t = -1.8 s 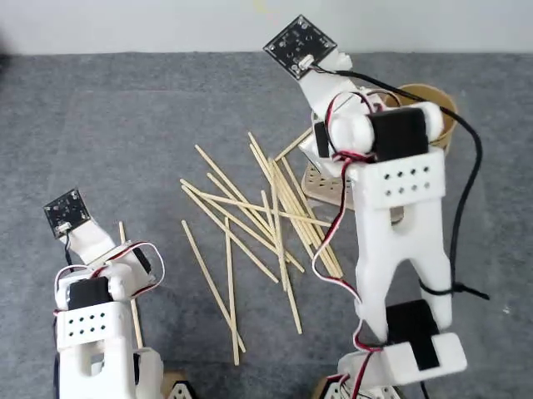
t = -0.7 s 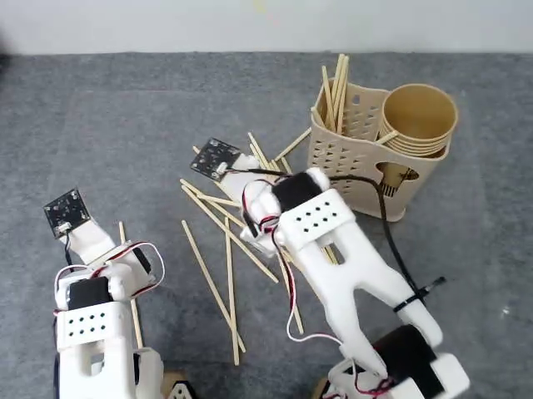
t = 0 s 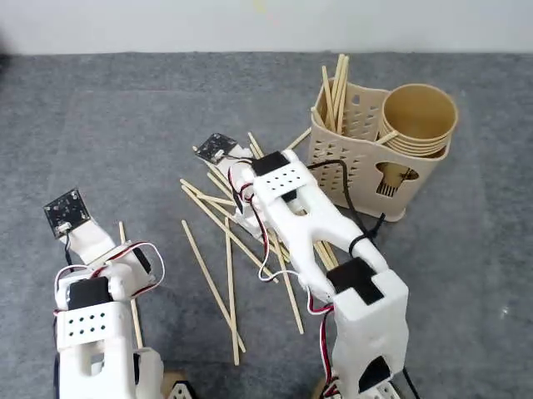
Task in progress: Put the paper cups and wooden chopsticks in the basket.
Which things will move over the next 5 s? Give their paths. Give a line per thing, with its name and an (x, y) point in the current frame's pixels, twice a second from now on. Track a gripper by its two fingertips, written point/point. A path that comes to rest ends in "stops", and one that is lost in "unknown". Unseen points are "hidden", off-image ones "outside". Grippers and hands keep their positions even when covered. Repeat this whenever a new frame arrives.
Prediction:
wooden chopstick: (283, 262) (282, 263) (283, 240) (267, 181) (241, 105) (287, 40) (347, 12) (365, 32) (383, 71) (372, 59) (353, 27)
wooden chopstick: (300, 241) (296, 242) (287, 233) (270, 183) (244, 108) (290, 42) (348, 13) (367, 34) (385, 74) (374, 62) (355, 30)
wooden chopstick: (266, 210) (265, 216) (281, 223) (287, 226) stops
wooden chopstick: (282, 201) (279, 203) (273, 205) stops
right gripper: (258, 237)/(286, 221) (262, 236)/(279, 227) (266, 221)/(275, 216) (260, 179)/(268, 173) (233, 104)/(242, 98) (278, 33)/(288, 29) (337, 0)/(349, 0) (357, 15)/(370, 14) (375, 51)/(390, 49) (365, 46)/(379, 44) (347, 9)/(360, 8)

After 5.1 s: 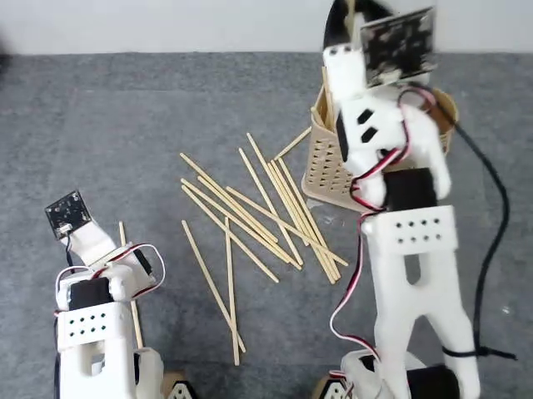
wooden chopstick: (349, 21) (343, 83) (337, 114) stops
wooden chopstick: (351, 23) (345, 96) (340, 144) stops
wooden chopstick: (214, 286) (214, 286) (214, 286) (214, 286) (214, 286) (214, 286) (210, 288) (199, 286) (191, 263) (198, 215) (215, 171)
wooden chopstick: (232, 291) (232, 291) (232, 291) (232, 291) (232, 291) (232, 291) (193, 288) (187, 289) (192, 268) (202, 185) (237, 85)
wooden chopstick: (230, 234) (230, 234) (230, 234) (230, 234) (230, 234) (230, 234) (218, 231) (206, 224) (204, 220) stops
left gripper: (133, 269)/(145, 264) (131, 266)/(143, 261) (129, 262)/(145, 255) (148, 263)/(175, 257) (184, 268)/(228, 267) (200, 277)/(245, 278) (192, 260)/(220, 260) (185, 252)/(199, 252) (176, 225)/(187, 224) (185, 144)/(196, 142) (220, 47)/(230, 43)
right gripper: (343, 0)/(356, 0) (345, 66)/(367, 64) (349, 138)/(380, 134) (345, 217)/(365, 211) (343, 231)/(356, 227) (342, 234)/(354, 230) (342, 234)/(354, 230) (342, 233)/(354, 230) (342, 233)/(354, 229) (347, 232)/(358, 229) (352, 231)/(364, 229)

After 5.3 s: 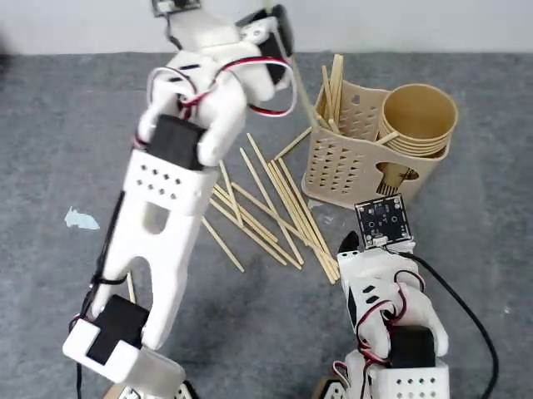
wooden chopstick: (291, 57) (329, 75) (335, 140) (333, 141) (333, 141) (333, 141) (333, 141) (333, 141) (333, 141) (333, 141) hidden
wooden chopstick: (229, 198) (229, 198) (229, 198) (229, 198) (229, 198) (229, 198) (229, 198) (229, 199) (226, 211) (228, 197) (246, 136)
wooden chopstick: (235, 220) (235, 220) (235, 220) (235, 220) (235, 220) (235, 220) (235, 220) (235, 220) (232, 221) (227, 218) (225, 216)
wooden chopstick: (250, 223) (250, 223) (250, 223) (250, 223) (250, 223) (250, 223) (250, 223) (250, 223) (242, 227) stops
left gripper: (268, 9)/(280, 6) (315, 22)/(329, 19) (291, 29)/(321, 31) (165, 101)/(193, 100) (141, 145)/(163, 144) (117, 189)/(134, 188) (99, 225)/(110, 224) (100, 229)/(112, 228) (102, 232)/(114, 230) stops
right gripper: (352, 231)/(364, 229) (352, 231)/(364, 229) (352, 231)/(364, 229) (326, 234)/(338, 230) (290, 230)/(307, 221) (253, 225)/(276, 211) (221, 221)/(249, 203) (212, 220)/(239, 200) (214, 216)/(226, 207) (207, 187)/(215, 180) (223, 120)/(233, 113)

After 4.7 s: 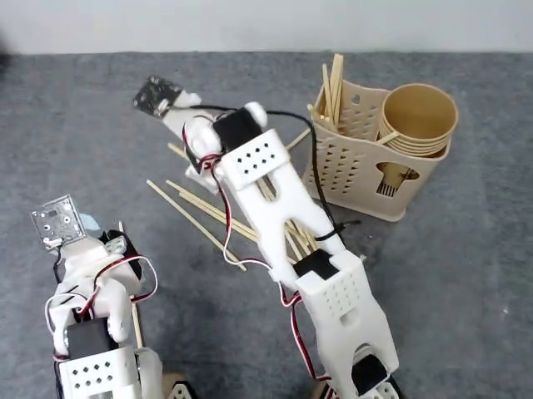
wooden chopstick: (229, 188) (257, 101) (335, 37) (363, 33) (337, 17) (337, 87) (332, 112) stops
left gripper: (102, 232)/(114, 230) (104, 235)/(116, 234) (104, 235)/(116, 234) (105, 236)/(117, 234) (105, 236)/(117, 234) (105, 236)/(117, 234) (104, 230)/(116, 229) (102, 226)/(119, 224) (104, 237)/(129, 233) (107, 250)/(140, 246) (110, 250)/(142, 249)
right gripper: (203, 173)/(212, 166) (236, 85)/(247, 78) (316, 11)/(329, 7) (353, 6)/(366, 3) (327, 0)/(339, 0) (351, 5)/(372, 3) (372, 17)/(396, 14) (379, 67)/(394, 65) (353, 175)/(368, 171) (335, 230)/(348, 225) (329, 237)/(340, 233)

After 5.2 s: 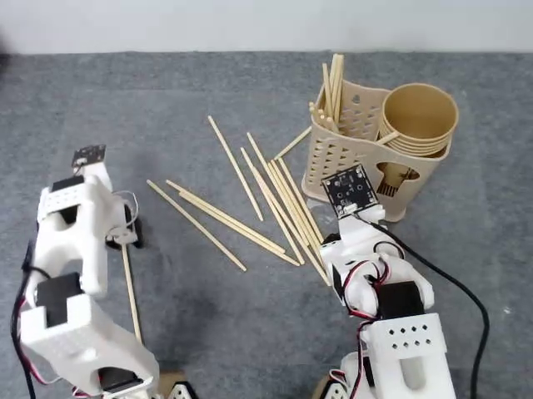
wooden chopstick: (235, 168) (235, 168) (235, 168) (235, 168) (235, 168) (235, 168) (235, 168) (235, 168) (232, 169) (228, 171) (224, 173)
wooden chopstick: (131, 288) (150, 245) (170, 201) (216, 102) (277, 49) (326, 85) (339, 119) (352, 153) (355, 160) stops
wooden chopstick: (291, 226) (291, 226) (291, 226) (291, 226) (291, 226) (291, 226) (291, 226) (291, 226) (288, 226) (284, 226) (281, 220)
left gripper: (112, 246)/(139, 246) (132, 199)/(152, 198) (153, 152)/(165, 151) (186, 61)/(197, 61) (240, 0)/(251, 0) (265, 19)/(276, 18) (207, 65)/(219, 63) (150, 112)/(162, 107) (138, 125)/(150, 120) (137, 129)/(150, 125) (135, 133)/(147, 129)
right gripper: (328, 238)/(340, 234) (328, 238)/(339, 234) (327, 239)/(339, 235) (327, 239)/(339, 235) (327, 240)/(339, 236) (320, 244)/(334, 239) (305, 250)/(323, 241) (290, 255)/(312, 243) (280, 242)/(301, 230) (271, 224)/(289, 214) (264, 205)/(280, 195)

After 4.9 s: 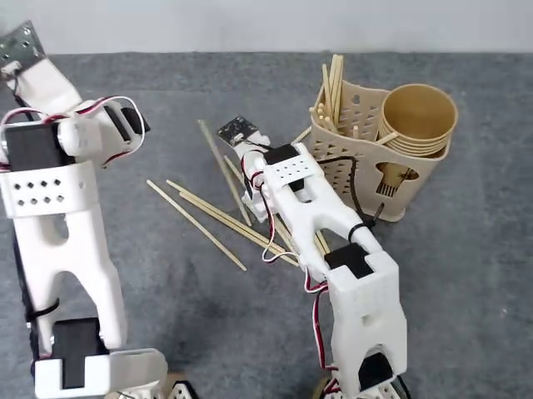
wooden chopstick: (281, 226) (281, 194) (284, 163) (329, 100) (350, 51) (341, 95) (336, 135) stops
wooden chopstick: (264, 209) (264, 175) (267, 140) (320, 78) (346, 33) (339, 76) (332, 113) stops
left gripper: (137, 133)/(149, 129) (128, 134)/(141, 130) (123, 139)/(135, 134) (126, 169)/(139, 164) (132, 195)/(145, 190) (136, 205)/(150, 200) (147, 209)/(165, 203) (163, 214)/(188, 205) (170, 214)/(198, 203) (174, 213)/(204, 200) (177, 212)/(209, 198)
right gripper: (263, 210)/(280, 200) (268, 183)/(280, 175) (274, 155)/(284, 149) (318, 86)/(330, 82) (340, 27)/(352, 24) (346, 39)/(368, 37) (340, 114)/(367, 110) (326, 205)/(347, 199) (323, 226)/(343, 220) (322, 230)/(342, 223) (321, 233)/(341, 226)

